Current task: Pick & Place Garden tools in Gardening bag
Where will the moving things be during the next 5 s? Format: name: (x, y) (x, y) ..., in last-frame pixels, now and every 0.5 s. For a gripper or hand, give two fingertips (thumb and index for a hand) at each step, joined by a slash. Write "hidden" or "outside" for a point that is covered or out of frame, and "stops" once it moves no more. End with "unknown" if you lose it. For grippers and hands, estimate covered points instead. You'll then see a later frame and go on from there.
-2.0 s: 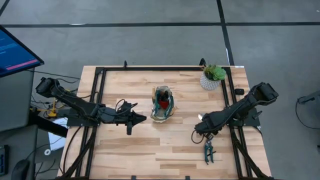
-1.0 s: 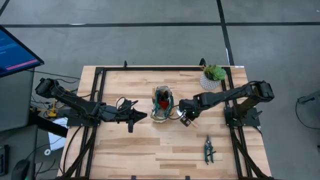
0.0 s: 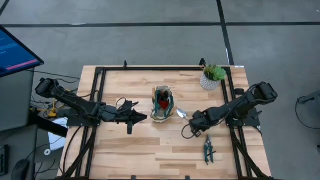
small wooden-handled trowel: (187, 118) (187, 118) (186, 118) (187, 118) (187, 118) (187, 118) (190, 117) hidden (176, 93) (175, 95) (172, 99)
robot's left gripper: (147, 117)/(147, 117) (146, 117)/(146, 117) (141, 110)/(141, 110) (140, 108)/(140, 108) (140, 108)/(140, 108) (140, 109)/(140, 109) (140, 109)/(140, 109) (140, 108)/(140, 108) (140, 108)/(140, 108) (140, 101)/(140, 101) (140, 98)/(140, 98)
robot's right gripper: (201, 127)/(201, 127) (195, 129)/(195, 129) (199, 124)/(199, 124) (200, 113)/(201, 112) (188, 108)/(195, 108) (186, 110)/(191, 110) (188, 109)/(190, 109) (182, 86)/(184, 85) (174, 85)/(175, 84) (174, 92)/(175, 90) (171, 93)/(172, 91)

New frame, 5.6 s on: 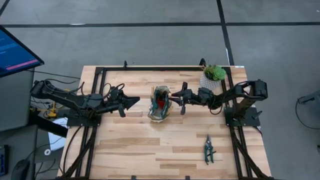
robot's left gripper: (140, 98)/(140, 98) (140, 98)/(140, 98) (140, 96)/(140, 96) (140, 95)/(140, 95) (136, 92)/(136, 92) (136, 95)/(136, 95) (137, 97)/(137, 97) (137, 102)/(137, 102) stops
robot's right gripper: (168, 97)/(168, 96) (167, 100)/(167, 98) (168, 99)/(169, 93) (176, 99)/(178, 93) (202, 130)/(205, 124) (219, 162)/(215, 153) (211, 161)/(204, 153) (209, 159)/(201, 152) (206, 158)/(199, 152) (202, 158)/(197, 153) (210, 156)/(203, 151)

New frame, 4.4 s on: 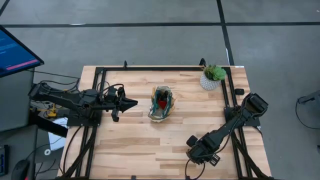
teal pruning shears: hidden hidden hidden hidden hidden hidden hidden (160, 116) (166, 105) (151, 115) (142, 120)
robot's left gripper: (137, 103)/(137, 103) (137, 103)/(137, 103) (137, 103)/(137, 103) (137, 103)/(137, 103) (137, 103)/(137, 103) (137, 103)/(137, 103) (136, 102)/(136, 102) (127, 97)/(127, 97) (120, 100)/(120, 100) (110, 98)/(110, 98) (109, 100)/(109, 100)
robot's right gripper: (203, 157)/(198, 153) (210, 155)/(204, 150) (208, 157)/(201, 152) (204, 158)/(199, 155) (202, 155)/(200, 154) (185, 148)/(184, 147) (167, 136)/(168, 134) (162, 117)/(163, 116) (167, 102)/(168, 101) (151, 109)/(153, 109) (143, 112)/(144, 111)

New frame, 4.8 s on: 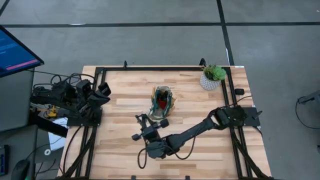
teal pruning shears: (142, 122) (142, 119) (144, 117) (146, 115) (147, 114) (148, 114) (149, 114) (150, 114) (150, 114) (151, 113) (153, 111)
robot's right gripper: (144, 114)/(146, 113) (143, 111)/(144, 110) (144, 109)/(145, 108) (146, 109)/(147, 108) (147, 109)/(148, 108) (148, 109)/(150, 108) (150, 109)/(152, 108) (150, 113)/(154, 111) (148, 112)/(155, 108) (143, 113)/(147, 106) (150, 113)/(151, 112)

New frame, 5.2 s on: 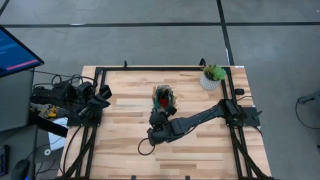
green and beige gardening bag: (163, 102) (165, 98) (165, 97) (165, 94) (166, 93) stops
small wooden-handled trowel: (173, 102) (176, 99) (175, 99) (175, 98) hidden hidden hidden hidden hidden hidden (178, 96)
teal pruning shears: (154, 110) (155, 103) (154, 101) (152, 94) (153, 92) (154, 91) stops
robot's left gripper: (110, 105)/(109, 105) (110, 105)/(110, 105) (110, 105)/(110, 105) (110, 105)/(110, 105) (110, 105)/(110, 105) (110, 105)/(110, 105) (110, 105)/(110, 105) (110, 105)/(110, 105) (110, 105)/(110, 105) (111, 101)/(111, 101) (114, 93)/(114, 93)
robot's right gripper: (154, 112)/(155, 111) (156, 107)/(156, 106) (158, 108)/(158, 108) (158, 102)/(158, 102) (156, 97)/(156, 97) (157, 99)/(157, 99) (160, 99)/(160, 99) (156, 100)/(158, 97) (152, 98)/(157, 92) (157, 87)/(163, 78) (203, 70)/(208, 60)

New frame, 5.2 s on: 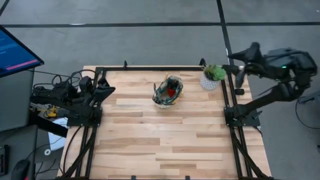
human hand: outside outside outside outside outside outside outside outside (2, 167)/(13, 170) (6, 172)/(16, 168) (9, 177)/(18, 165)
robot's left gripper: (115, 90)/(115, 90) (119, 87)/(119, 87) (124, 91)/(124, 91) (125, 98)/(125, 98) (116, 95)/(116, 95) (125, 114)/(125, 114) (125, 117)/(125, 118) stops
robot's right gripper: (221, 65)/(226, 56) (217, 80)/(220, 74) (206, 93)/(207, 89) (203, 106)/(202, 104) stops

